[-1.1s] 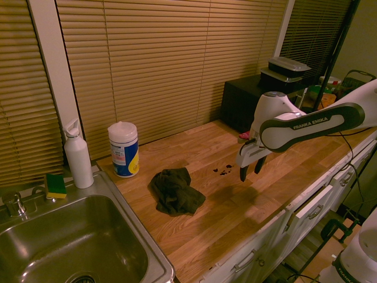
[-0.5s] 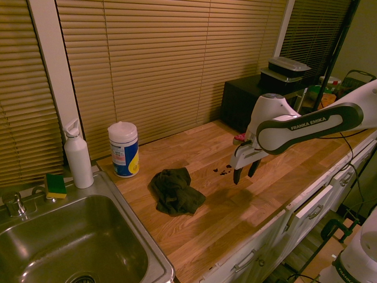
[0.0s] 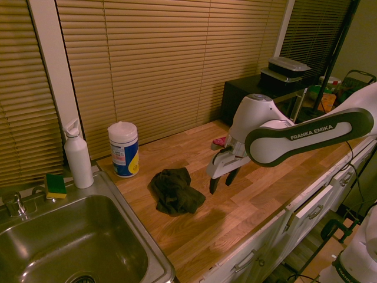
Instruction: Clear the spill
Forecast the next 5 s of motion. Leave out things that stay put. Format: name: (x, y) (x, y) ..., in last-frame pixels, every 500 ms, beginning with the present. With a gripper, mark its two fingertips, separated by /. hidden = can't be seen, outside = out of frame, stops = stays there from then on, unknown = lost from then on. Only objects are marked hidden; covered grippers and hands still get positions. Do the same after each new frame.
dark green cloth: (176, 192) (176, 192) (176, 192) (176, 192) (176, 192) (176, 192) (183, 187) (197, 177) (212, 167) (228, 159) (233, 156)
gripper: (229, 184)/(214, 192) (203, 182)/(186, 188) (186, 175)/(167, 181) (181, 179)/(162, 185) (183, 181)/(164, 186) (179, 182)/(170, 185) (185, 178)/(178, 180) (202, 167)/(196, 169) (218, 158)/(212, 159) (235, 152)/(229, 152) (241, 149)/(235, 149)

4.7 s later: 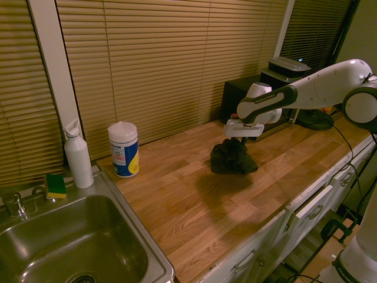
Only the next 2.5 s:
dark green cloth: (232, 157) (234, 156) (209, 171) (189, 185) (183, 189) (180, 191)
gripper: (240, 150)/(234, 150) (237, 150)/(231, 151) (209, 165)/(203, 166) (188, 179)/(181, 181) (179, 184)/(172, 186) (179, 184)/(171, 187)

